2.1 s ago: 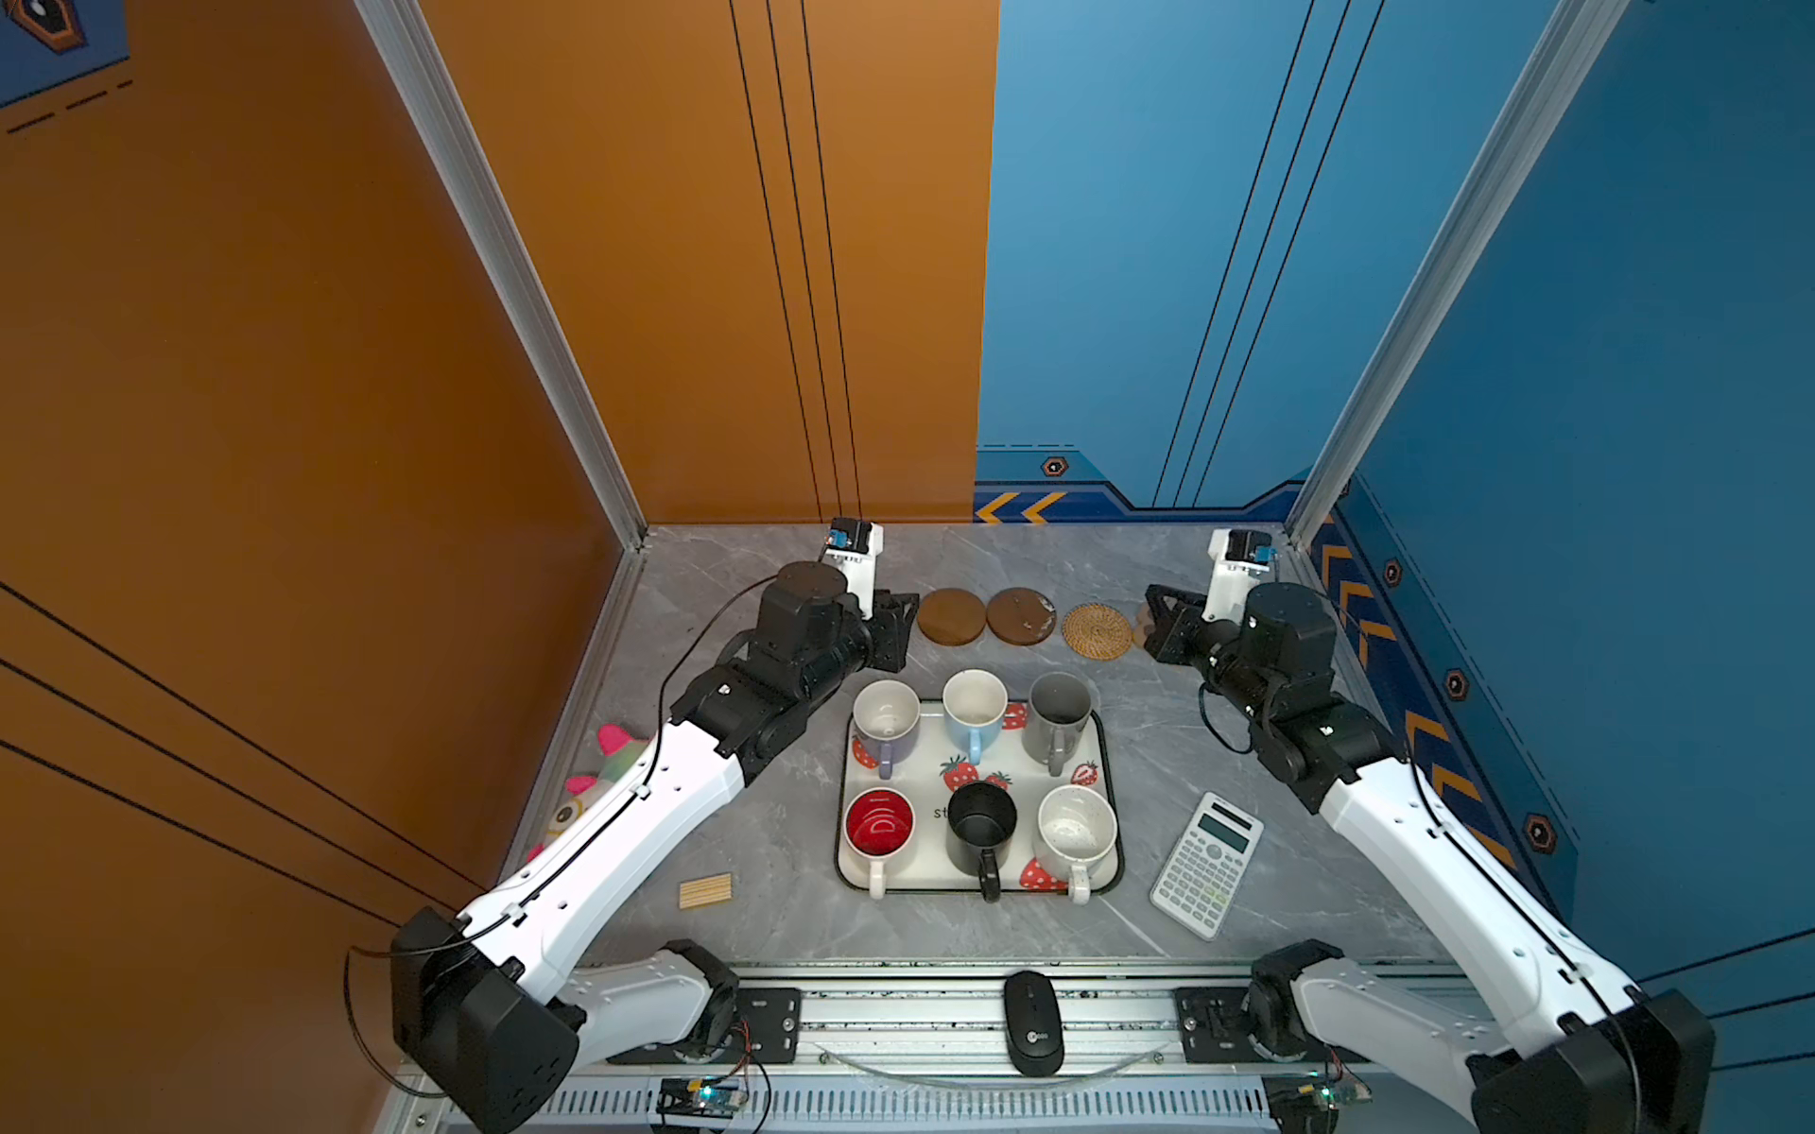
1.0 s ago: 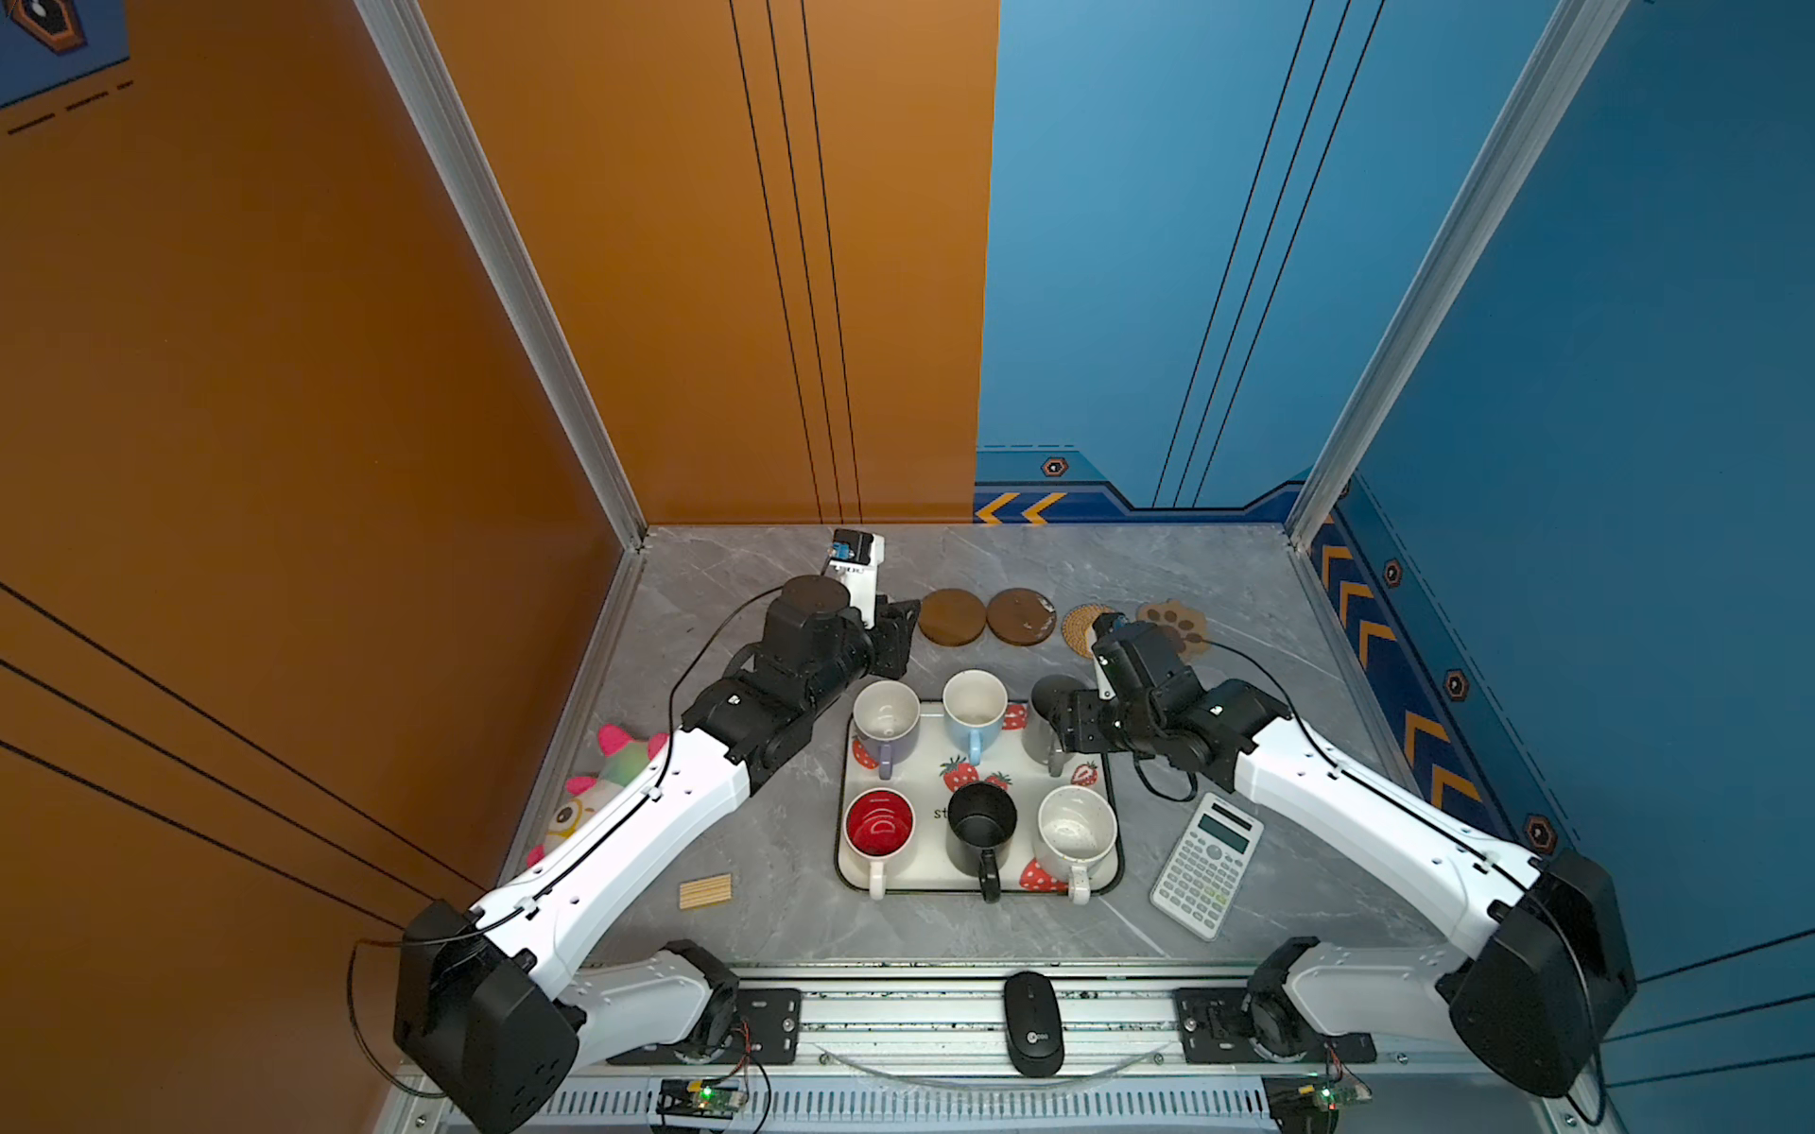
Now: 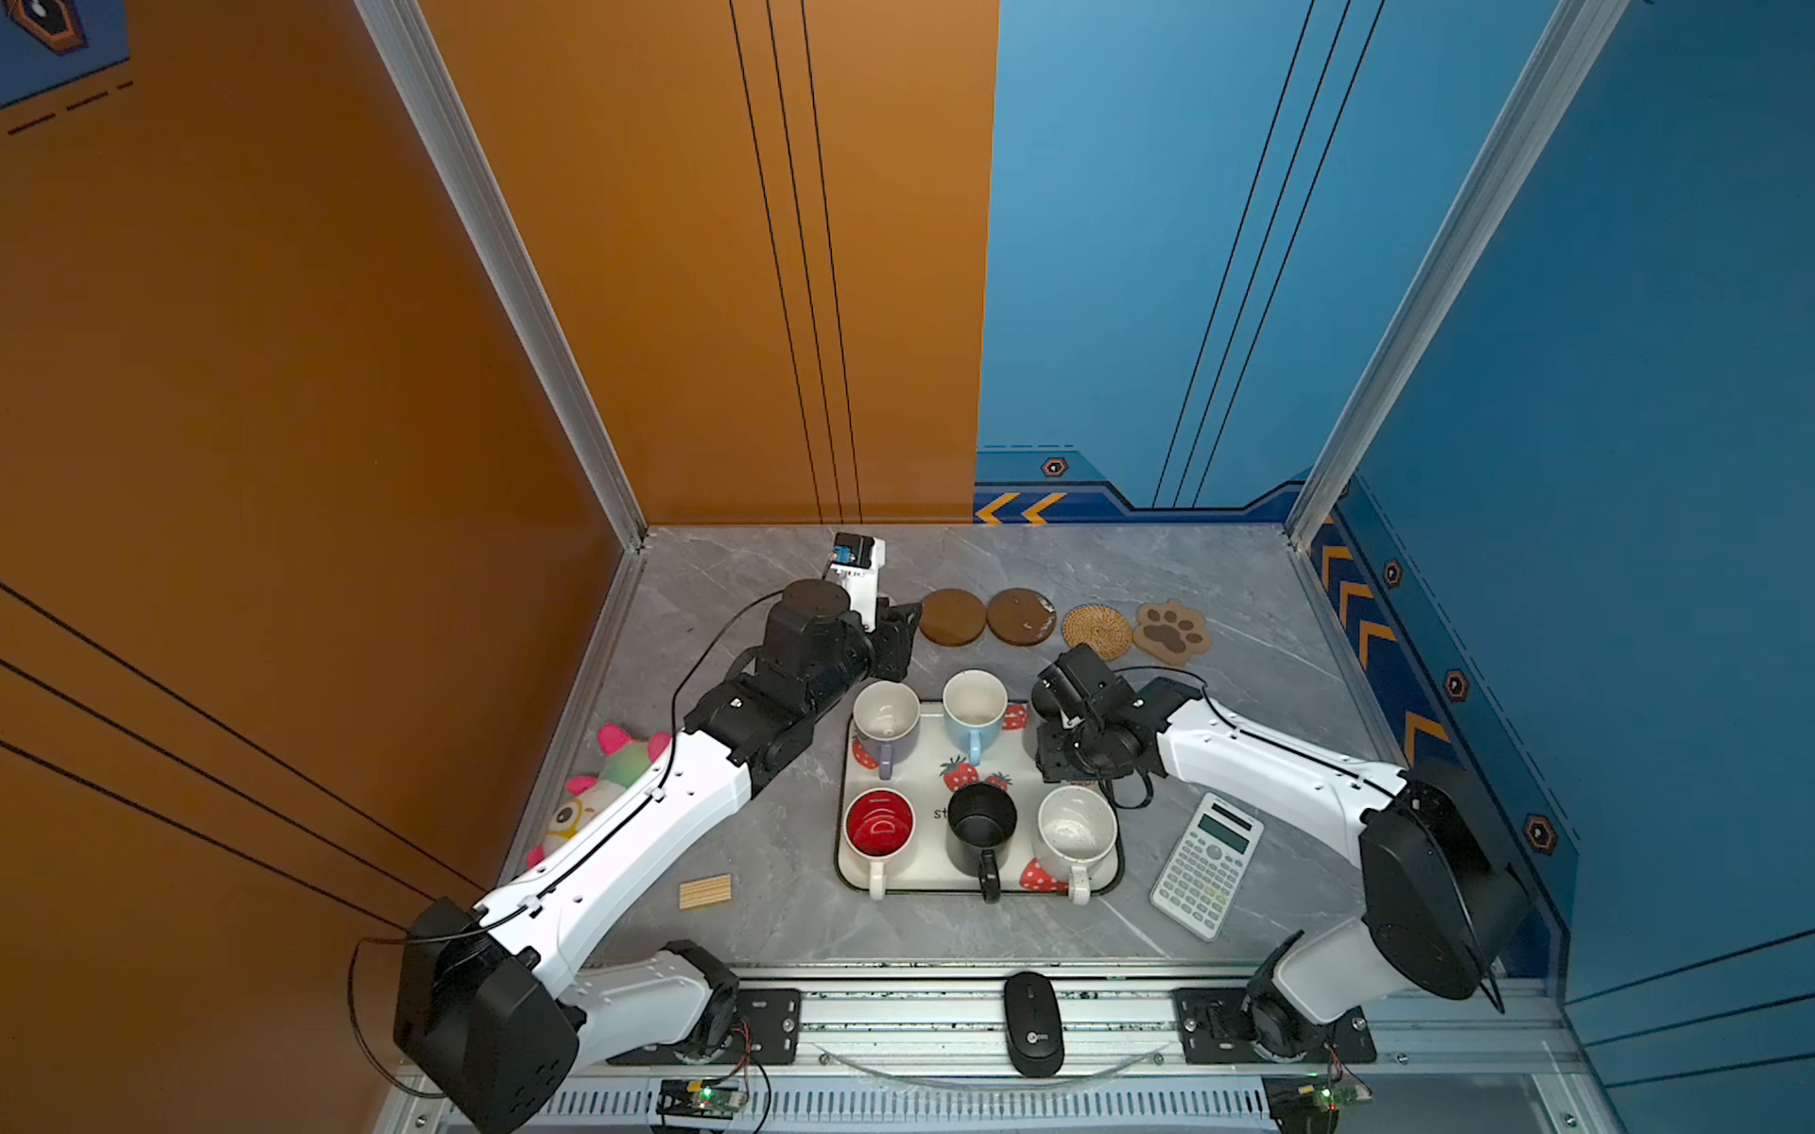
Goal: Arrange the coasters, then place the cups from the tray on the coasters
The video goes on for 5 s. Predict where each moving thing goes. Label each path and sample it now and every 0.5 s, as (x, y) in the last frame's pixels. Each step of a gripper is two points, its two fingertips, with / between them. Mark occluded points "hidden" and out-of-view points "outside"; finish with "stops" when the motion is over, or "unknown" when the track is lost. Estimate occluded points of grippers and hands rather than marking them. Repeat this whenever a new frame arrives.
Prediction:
gray mug: (1058, 720) (1058, 720) (1058, 720) (1055, 715) (1065, 700) (1102, 667) (1144, 632) (1185, 597) stops
robot's right gripper: (1041, 762)/(1078, 760) (1044, 754)/(1073, 752) (1055, 754)/(1062, 753) (1060, 749)/(1067, 748) (1066, 734)/(1074, 732) (1099, 691)/(1107, 691) (1151, 649)/(1159, 650) (1188, 629)/(1195, 631) stops

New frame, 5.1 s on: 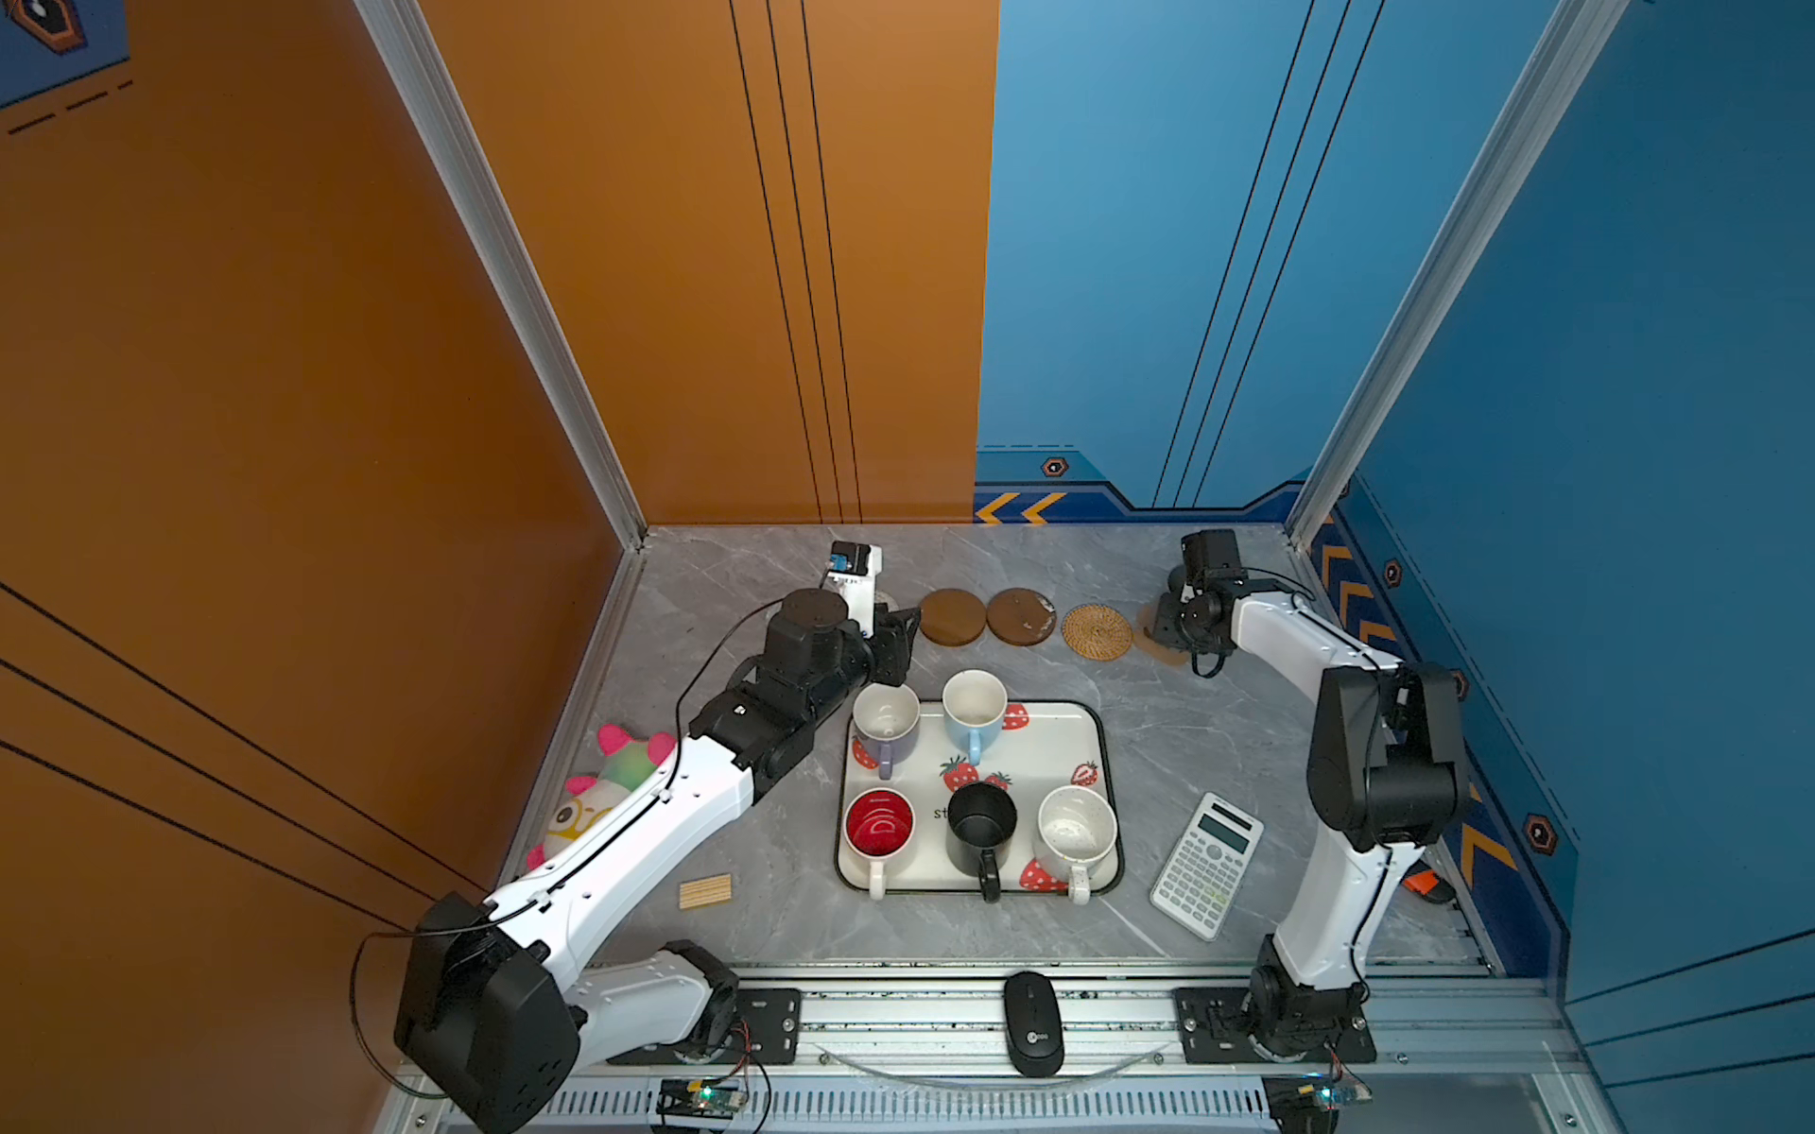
robot's left gripper: (888, 609)/(919, 614) (887, 608)/(917, 613) (884, 609)/(916, 614) (881, 608)/(918, 613) (883, 624)/(927, 631) (854, 662)/(898, 674) (864, 714)/(908, 728) (868, 752)/(907, 760) (873, 758)/(900, 762) (873, 762)/(891, 764) (874, 761)/(884, 763)
robot's right gripper: (1175, 630)/(1182, 632) (1168, 623)/(1185, 627) (1156, 610)/(1204, 621) (1163, 580)/(1227, 595) (1069, 587)/(1129, 601) (1066, 595)/(1124, 610) stops

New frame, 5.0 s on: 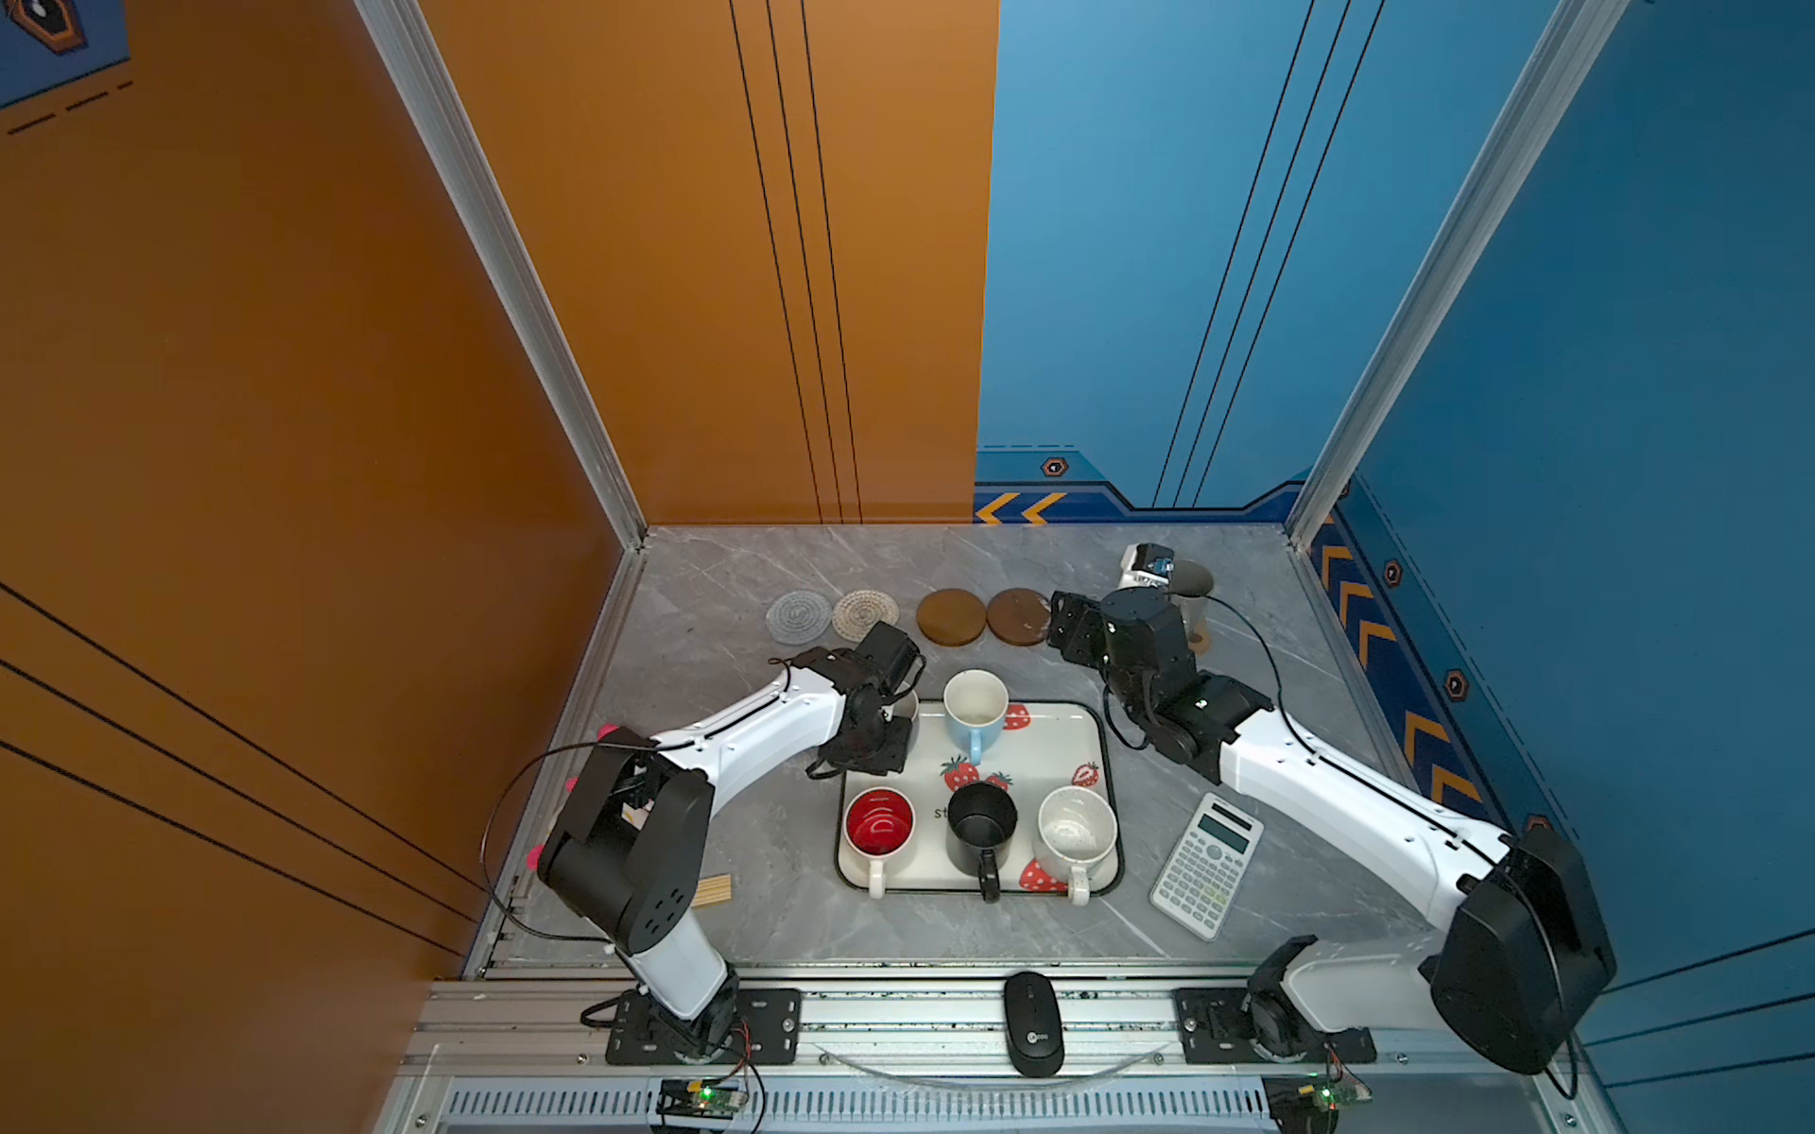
lavender mug: (885, 726) (884, 710) (871, 668) (835, 615) (815, 598) (802, 591) stops
robot's left gripper: (874, 761)/(884, 763) (868, 750)/(878, 752) (857, 699)/(867, 700) (831, 652)/(841, 651) (809, 634)/(818, 633) (796, 632)/(805, 631) (797, 629)/(806, 628) (795, 631)/(804, 630) (795, 634)/(804, 633) (789, 633)/(812, 629) (787, 614)/(820, 610)

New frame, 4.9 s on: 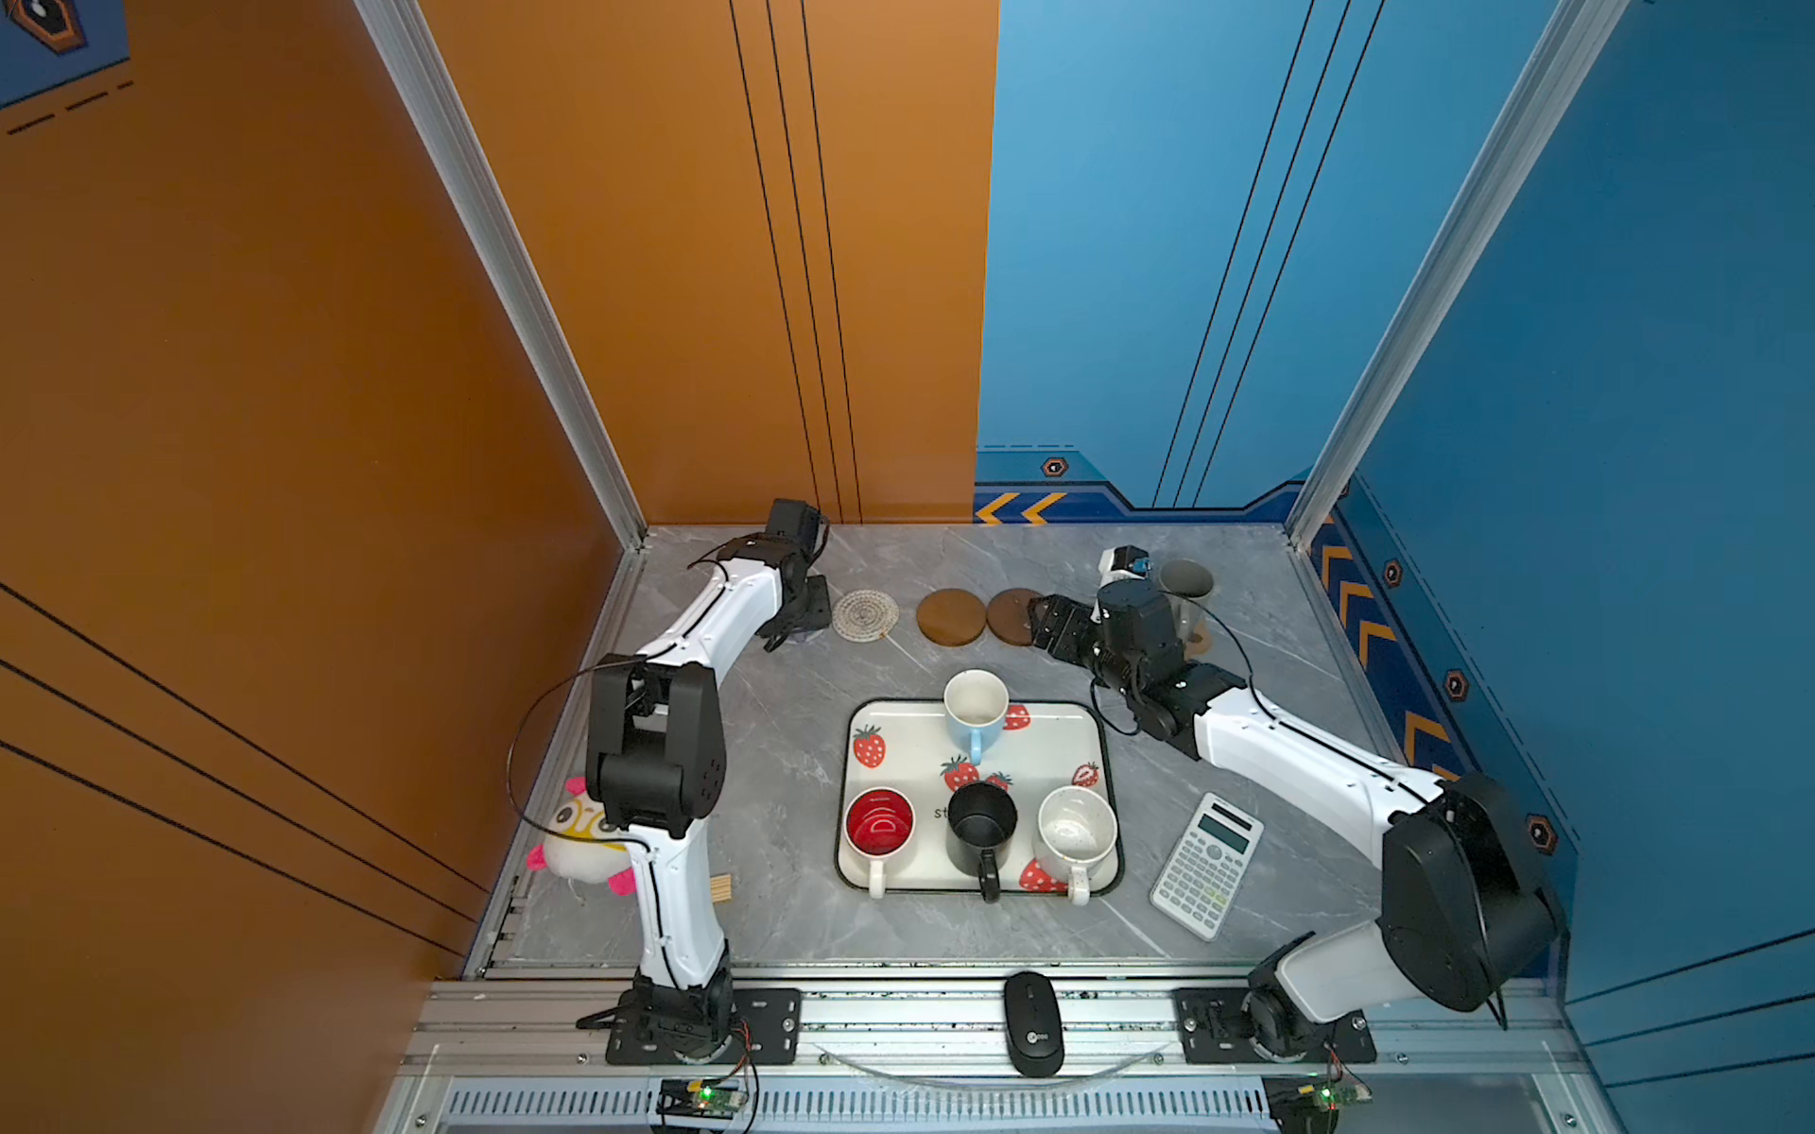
robot's left gripper: (784, 623)/(816, 618) (833, 612)/(881, 615) (849, 597)/(914, 609) (849, 597)/(924, 618) (844, 606)/(919, 629) stops
robot's right gripper: (1033, 605)/(1082, 621) (1023, 606)/(1073, 619) (1002, 612)/(1060, 615) (993, 664)/(1054, 658) (984, 684)/(1047, 678) (977, 703)/(1041, 697) (966, 725)/(1029, 719) (955, 748)/(1016, 742) (957, 754)/(1004, 749) stops

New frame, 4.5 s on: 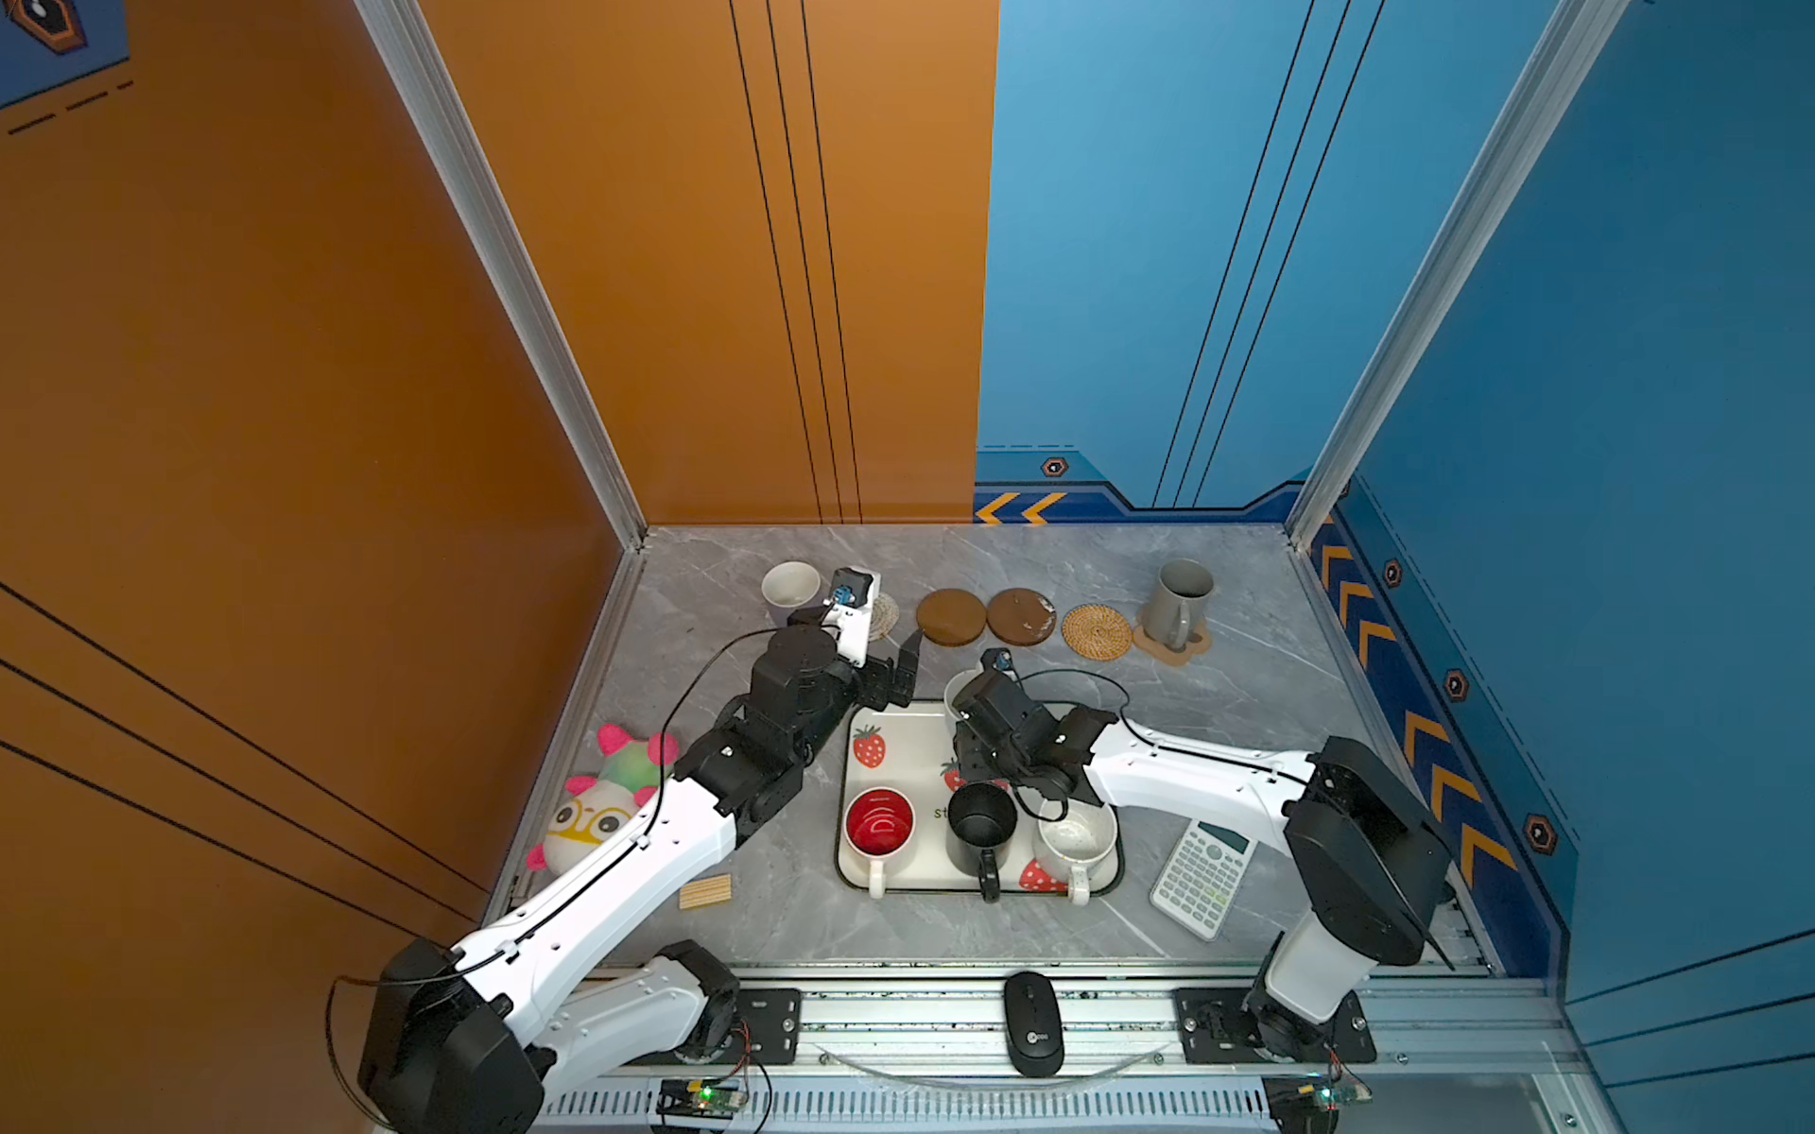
light blue mug: (973, 712) (973, 712) (973, 712) (973, 711) (988, 695) (1038, 640) (1092, 593) stops
robot's right gripper: (958, 743)/(996, 740) (962, 745)/(991, 742) (976, 744)/(983, 743) (979, 746)/(986, 744) (993, 734)/(999, 732) (1043, 672)/(1050, 672) (1100, 613)/(1107, 613) (1111, 621)/(1118, 621) stops

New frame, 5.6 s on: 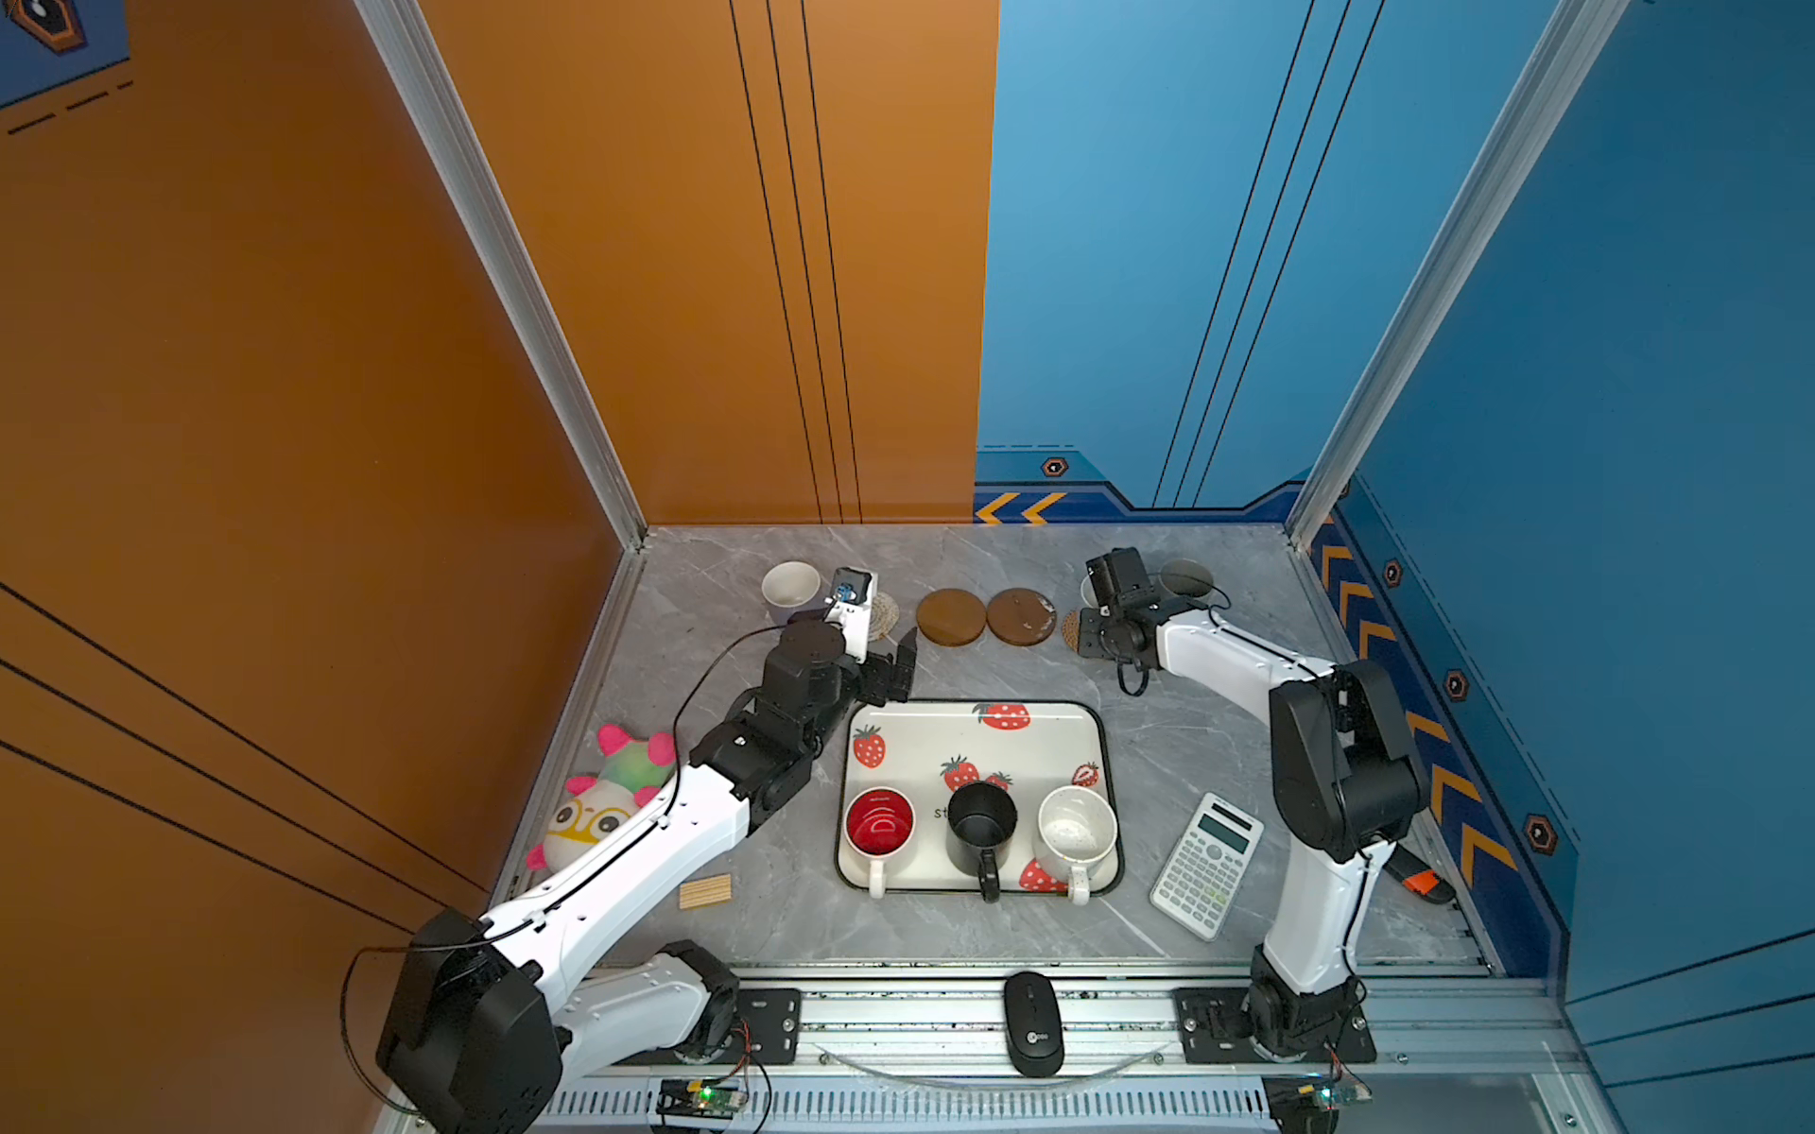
robot's left gripper: (839, 611)/(912, 632) (839, 611)/(912, 632) (839, 611)/(912, 632) (839, 610)/(912, 632) (838, 610)/(912, 631) (835, 608)/(910, 629) (839, 611)/(913, 631) (881, 600)/(953, 622) (891, 585)/(964, 606) (912, 648)/(972, 669) (862, 763)/(905, 777)
robot's right gripper: (1103, 635)/(1109, 635) (1102, 634)/(1109, 635) (1102, 633)/(1108, 634) (1100, 632)/(1108, 633) (1092, 628)/(1110, 631) (1089, 634)/(1129, 641) (1077, 590)/(1126, 598) (1057, 602)/(1103, 613) (1059, 616)/(1103, 627) (1068, 615)/(1109, 628) (1049, 625)/(1088, 637)

